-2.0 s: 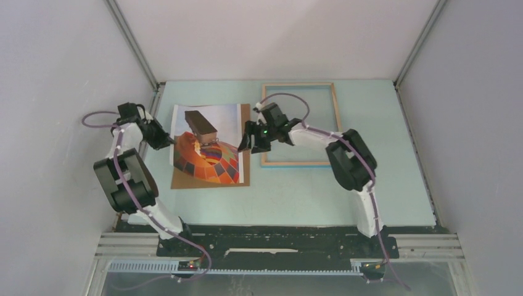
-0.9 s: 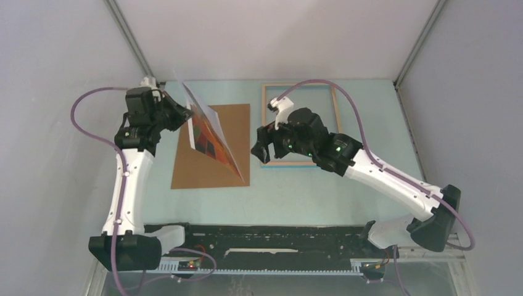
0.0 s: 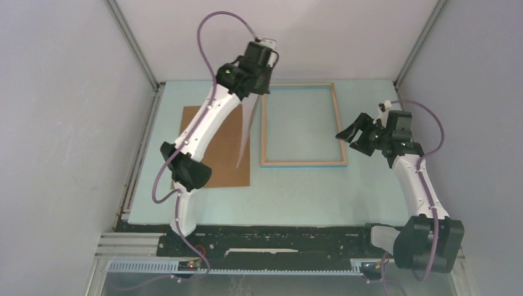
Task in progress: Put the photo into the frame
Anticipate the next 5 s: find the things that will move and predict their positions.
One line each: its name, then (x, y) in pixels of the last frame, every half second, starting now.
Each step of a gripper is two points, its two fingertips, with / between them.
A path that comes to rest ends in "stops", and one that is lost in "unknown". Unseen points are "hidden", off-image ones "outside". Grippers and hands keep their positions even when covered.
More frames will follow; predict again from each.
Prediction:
hot-air balloon photo: (250, 118) (278, 122) (295, 131) (298, 137) (298, 137) (298, 136) (303, 129) (308, 127) (309, 124) (308, 122) (303, 121)
robot's left gripper: (263, 87)/(263, 87) (305, 103)/(305, 103) (324, 111)/(325, 112) (321, 115)/(329, 124) (253, 124)/(270, 124) (246, 144)/(257, 135) (246, 146)/(256, 137) (246, 147)/(257, 139) (248, 147)/(258, 139) stops
robot's right gripper: (337, 136)/(349, 144) (346, 142)/(356, 153) (357, 144)/(365, 156) (350, 147)/(358, 159) (328, 167)/(334, 176) (324, 173)/(324, 173) (331, 158)/(331, 158) (339, 152)/(339, 152) (344, 149)/(344, 149) (342, 144)/(342, 144) (336, 143)/(336, 143)

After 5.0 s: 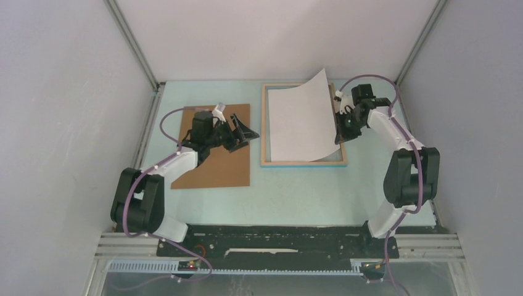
robot's left gripper: (248, 143)/(258, 135) (248, 142)/(257, 134) (248, 141)/(257, 133) (249, 140)/(258, 132) (248, 139)/(257, 131) (247, 141)/(256, 132) (237, 144)/(249, 137) (196, 153)/(212, 143) (162, 164)/(173, 146) (153, 167)/(161, 148) (163, 168)/(170, 150)
robot's right gripper: (336, 143)/(336, 143) (330, 143)/(330, 143) (326, 141)/(326, 141) (326, 140)/(327, 140) (327, 135)/(335, 135) (332, 138)/(346, 140) (316, 143)/(335, 146) (253, 154)/(270, 155) (238, 164)/(252, 168) stops

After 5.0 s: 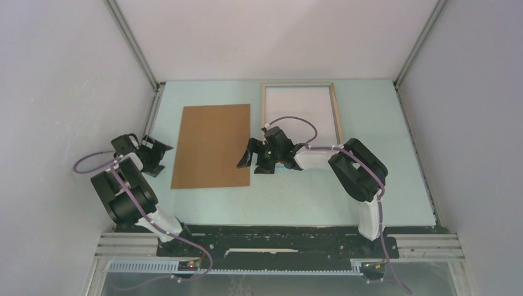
brown backing board: (212, 146) (211, 146) (213, 143) (215, 140) (220, 135) (227, 132) (231, 131) (230, 126) (239, 106) (236, 79) (217, 88)
robot's left gripper: (164, 167)/(171, 149) (170, 163)/(175, 145) (172, 158)/(176, 141) (177, 161)/(179, 144) (179, 162)/(182, 145) (201, 167)/(203, 151) (205, 170)/(207, 153) (202, 168)/(206, 152) (197, 141)/(208, 129) (199, 112)/(204, 95) (204, 118)/(207, 91)
robot's right gripper: (238, 167)/(254, 172) (233, 168)/(246, 174) (231, 168)/(242, 175) (233, 160)/(243, 166) (238, 154)/(244, 160) (239, 150)/(243, 154) (251, 149)/(260, 152) (257, 145)/(257, 145) (265, 123)/(265, 123) (273, 115)/(273, 115) (268, 129)/(268, 129)

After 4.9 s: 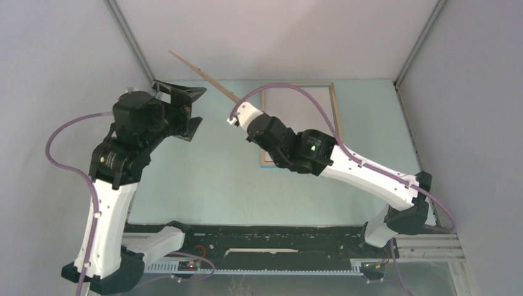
brown backing board: (217, 85) (212, 105) (220, 108) (227, 110) (235, 112) (232, 143) (219, 157) (212, 159) (210, 159) (210, 157) (216, 156)
robot's left gripper: (202, 116)/(205, 89) (207, 124)/(211, 105) (203, 124)/(204, 123) (203, 124)/(203, 124) (211, 116)/(211, 116) (227, 116)/(227, 116) (234, 110)/(234, 110) (208, 112)/(227, 105) (210, 131)/(225, 121) (206, 122)/(221, 116) (210, 127)/(225, 122)
robot's right gripper: (270, 127)/(270, 127) (254, 137)/(254, 137) (249, 145)/(249, 145) (241, 160)/(258, 136) (308, 123)/(329, 113) (296, 131)/(308, 132) (279, 154)/(289, 159) (254, 143)/(263, 150) (237, 159)/(246, 168) (231, 160)/(238, 168) (233, 163)/(233, 163)

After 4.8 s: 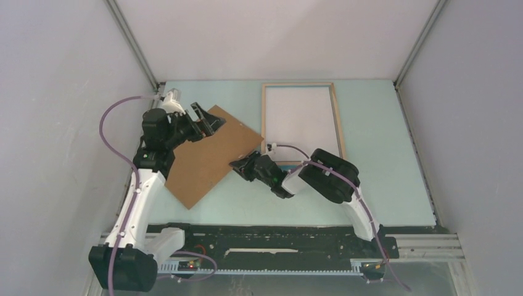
brown backing board: (210, 156) (227, 157) (242, 162) (246, 168) (247, 168) (251, 166) (268, 150) (300, 119) (356, 102) (354, 105) (342, 110)
robot's left gripper: (209, 125)/(224, 119) (209, 127)/(224, 121) (215, 127)/(229, 120) (223, 135)/(234, 124) (214, 137)/(223, 124) (215, 135)/(223, 123) (213, 130)/(221, 118) (230, 137)/(243, 128) (251, 145)/(264, 139) (258, 142)/(266, 139) (260, 142)/(266, 140)
robot's right gripper: (232, 163)/(234, 166) (246, 154)/(246, 154) (277, 169)/(277, 169) (282, 176)/(283, 177) (265, 183)/(272, 189) (261, 178)/(262, 179) (281, 161)/(281, 161) (317, 125)/(317, 125) (367, 110)/(367, 110) (366, 114)/(366, 114) (353, 118)/(353, 118)

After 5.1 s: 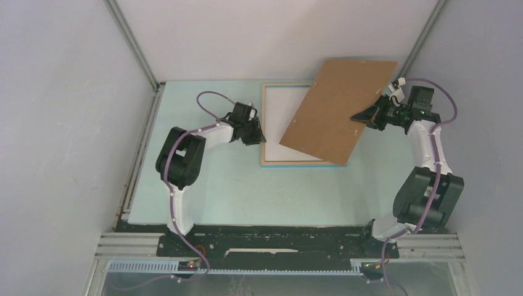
hot-air balloon photo: (301, 123) (298, 124) (291, 129) (288, 130) stops
brown backing board: (339, 110) (322, 119) (310, 115) (300, 112) (295, 114) (291, 118) (289, 120) (288, 122) stops
wooden picture frame: (302, 124) (299, 125) (291, 130) (288, 131) stops
robot's left gripper: (260, 142)/(265, 141) (260, 142)/(261, 141) (251, 147)/(252, 146) (245, 139)/(249, 137) (243, 140)/(248, 137) (244, 144)/(247, 142) stops
robot's right gripper: (352, 118)/(352, 118) (341, 123)/(341, 123) (330, 119)/(330, 119) (322, 113)/(322, 113) (316, 114)/(316, 114) (312, 116)/(312, 116) (310, 118)/(310, 118) (307, 119)/(307, 119) (307, 120)/(307, 120) (304, 120)/(306, 122) (305, 116)/(313, 124)

